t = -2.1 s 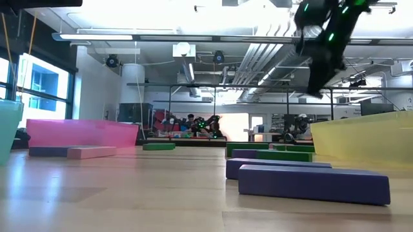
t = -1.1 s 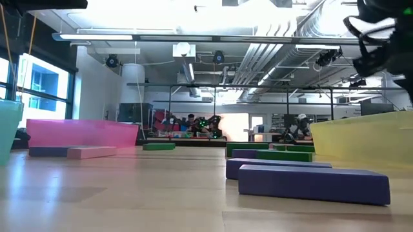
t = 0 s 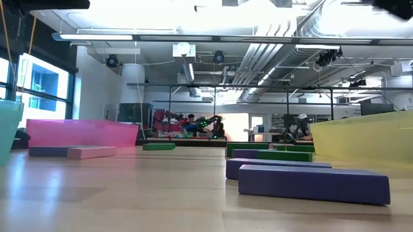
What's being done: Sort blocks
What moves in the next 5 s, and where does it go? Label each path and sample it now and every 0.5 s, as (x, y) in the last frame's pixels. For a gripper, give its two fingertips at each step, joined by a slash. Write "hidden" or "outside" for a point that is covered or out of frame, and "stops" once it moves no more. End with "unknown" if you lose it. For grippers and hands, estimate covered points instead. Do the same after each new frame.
robot's left gripper: (91, 2)/outside outside (98, 3)/outside (98, 3)/outside (98, 4)/outside (109, 16)/(115, 6) outside outside outside outside outside
robot's right gripper: outside/(381, 6) outside outside outside outside outside outside outside outside outside outside

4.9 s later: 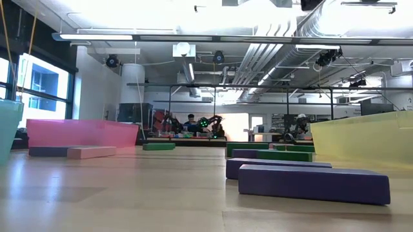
green block: hidden (123, 77) (117, 99) hidden hidden hidden hidden hidden hidden hidden hidden
robot's left gripper: outside (162, 48)/(165, 49) (119, 100)/(122, 101) (111, 135)/(114, 137) (114, 119)/(121, 123) (152, 63)/(158, 60) (166, 22)/(165, 7) (172, 29)/(171, 13) (176, 36)/(177, 22) (176, 65)/(180, 53) (200, 18)/(197, 3)
robot's right gripper: outside outside outside/(275, 2) outside/(277, 6) outside/(277, 8) (286, 18)/(282, 28) (273, 97)/(274, 100) (297, 156)/(299, 152) (299, 174)/(299, 170) (286, 158)/(286, 156) outside/(251, 7)

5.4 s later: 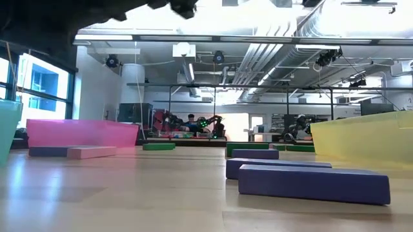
robot's left gripper: outside outside outside outside (133, 80)/(136, 81) (99, 124)/(103, 125) (102, 130)/(112, 133) (126, 95)/(135, 93) (160, 47)/(164, 33) (167, 51)/(172, 36) (167, 56)/(173, 43)
robot's right gripper: outside outside outside outside (259, 3)/(261, 14) (260, 6)/(262, 17) (261, 6)/(261, 18) (262, 18)/(262, 29) (253, 110)/(256, 115) (258, 147)/(258, 144) (279, 155)/(271, 155)

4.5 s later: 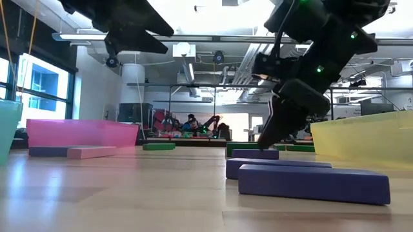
purple block: (255, 155) (255, 153) (255, 151) (253, 150) (283, 120) (330, 77) hidden hidden hidden hidden hidden
robot's right gripper: (258, 147)/(258, 144) (279, 155)/(271, 155) (259, 144)/(258, 138) (269, 158)/(267, 154) (280, 112)/(280, 112) (370, 90)/(371, 90) (391, 123)/(393, 122) (383, 141)/(384, 140) (383, 136)/(387, 129) (347, 109)/(351, 107) (302, 56)/(303, 61)

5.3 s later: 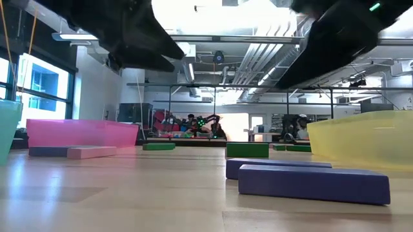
green block: (248, 150) (248, 150) (231, 150) (218, 152) (205, 155) (208, 157) (223, 157) (223, 157) (223, 157) (223, 157) (223, 141)
robot's right gripper: (276, 88)/(276, 88) (265, 144)/(264, 139) (257, 149)/(256, 147) (250, 132)/(248, 132) (193, 135)/(198, 134) (197, 155)/(211, 148) (214, 140)/(220, 130) (224, 153)/(234, 155) (228, 109)/(237, 114) (230, 156)/(239, 158) (238, 163)/(241, 162)

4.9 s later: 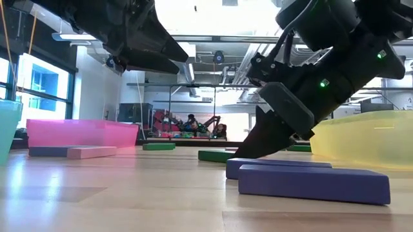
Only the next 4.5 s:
green block: (223, 157) (226, 81) (236, 50) (241, 31) (239, 28) (239, 28) (167, 60) hidden hidden hidden
robot's left gripper: (179, 70)/(186, 60) (203, 58)/(205, 54) (221, 43)/(220, 27) (226, 31)/(224, 11) (226, 25)/(225, 13) (224, 30)/(223, 24) (156, 52)/(160, 52) (101, 102)/(105, 103) (103, 128)/(107, 130) (100, 119)/(110, 123)
robot's right gripper: (236, 165)/(242, 163) (250, 84)/(250, 86) (267, 39)/(265, 42) (267, 36)/(265, 39) (266, 33)/(264, 37) (269, 31)/(265, 36) (296, 31)/(283, 48) (291, 32)/(279, 49) stops

